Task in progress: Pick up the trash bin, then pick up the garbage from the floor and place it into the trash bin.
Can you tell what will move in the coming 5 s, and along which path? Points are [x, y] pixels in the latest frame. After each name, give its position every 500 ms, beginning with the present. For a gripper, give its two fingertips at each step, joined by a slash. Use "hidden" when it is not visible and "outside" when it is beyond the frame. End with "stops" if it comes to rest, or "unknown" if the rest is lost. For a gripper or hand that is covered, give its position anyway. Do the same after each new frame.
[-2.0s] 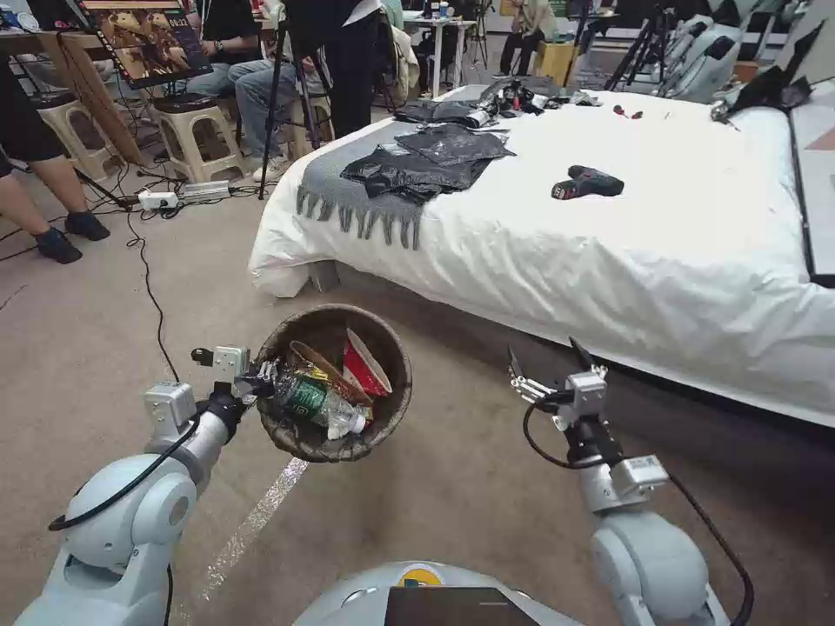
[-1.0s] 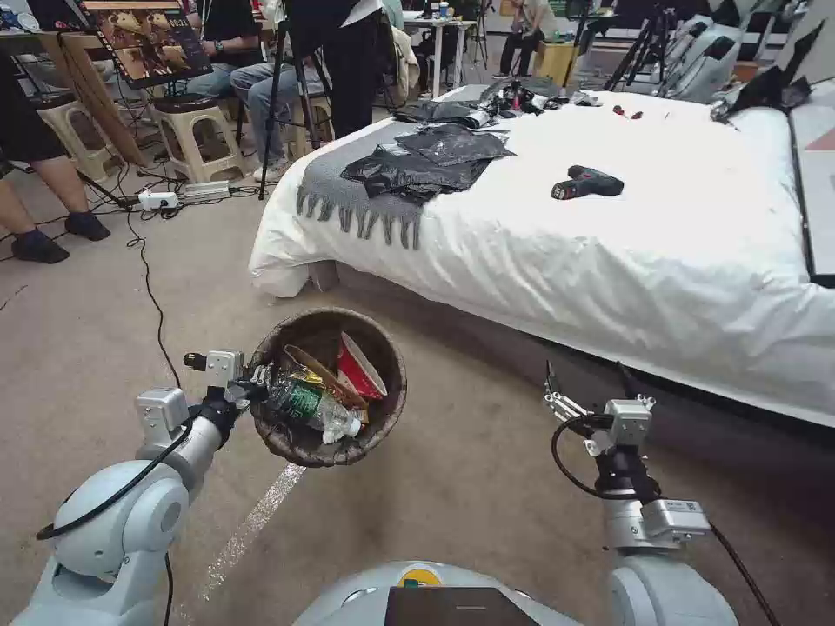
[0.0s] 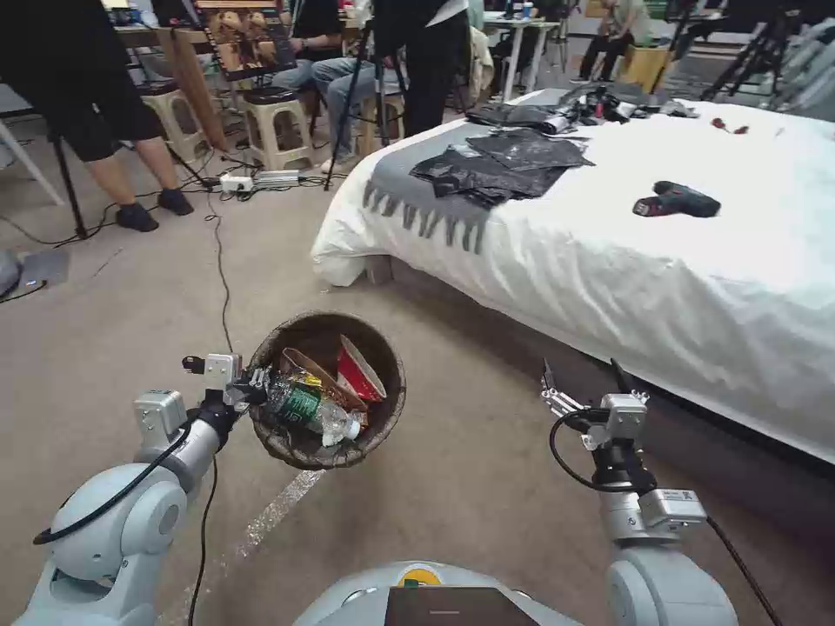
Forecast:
brown trash bin with garbage: [326, 391] [326, 391] [325, 390] [324, 388] [324, 386] [327, 393] [332, 403] [334, 417] [333, 437] stops
robot's left gripper: [275, 350]/[277, 350] [275, 349]/[276, 349] [273, 349]/[275, 349] [271, 348]/[272, 348] [270, 347]/[272, 347] [271, 346]/[273, 346] [287, 359]/[288, 360] [287, 378]/[288, 378] [286, 400]/[287, 400] stops
robot's right gripper: [610, 363]/[546, 361] [608, 363]/[544, 362] [606, 364]/[543, 363] [604, 364]/[541, 363] [604, 363]/[542, 362] [609, 362]/[546, 360] [614, 365]/[552, 362] [604, 365]/[543, 363] [595, 367]/[536, 365] stops

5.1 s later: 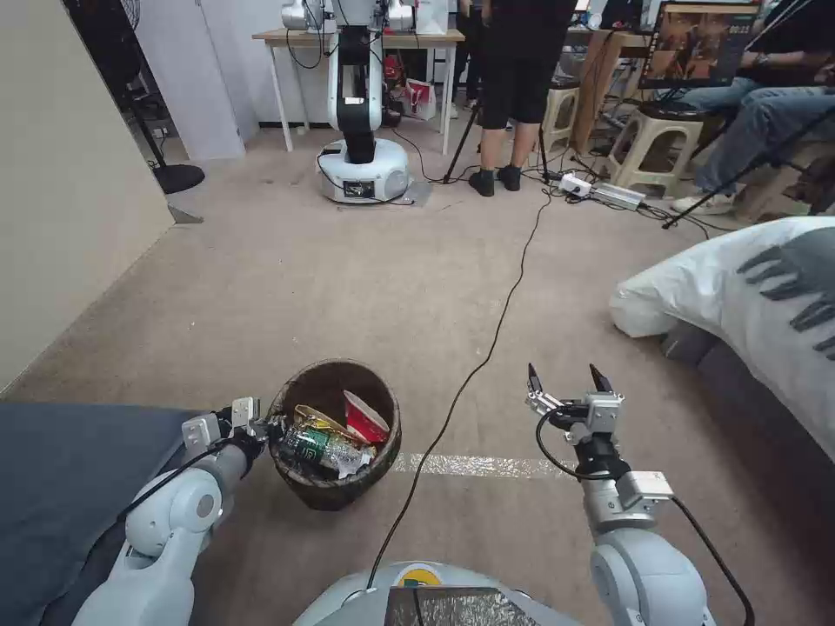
robot's left gripper: [290, 406]/[291, 406] [293, 409]/[294, 409] [299, 411]/[300, 410] [300, 412]/[301, 412] [301, 414]/[302, 413] [289, 413]/[309, 408] [272, 408]/[314, 399] [269, 398]/[312, 390] [259, 374]/[305, 367] [216, 362]/[274, 359] [211, 371]/[274, 369]

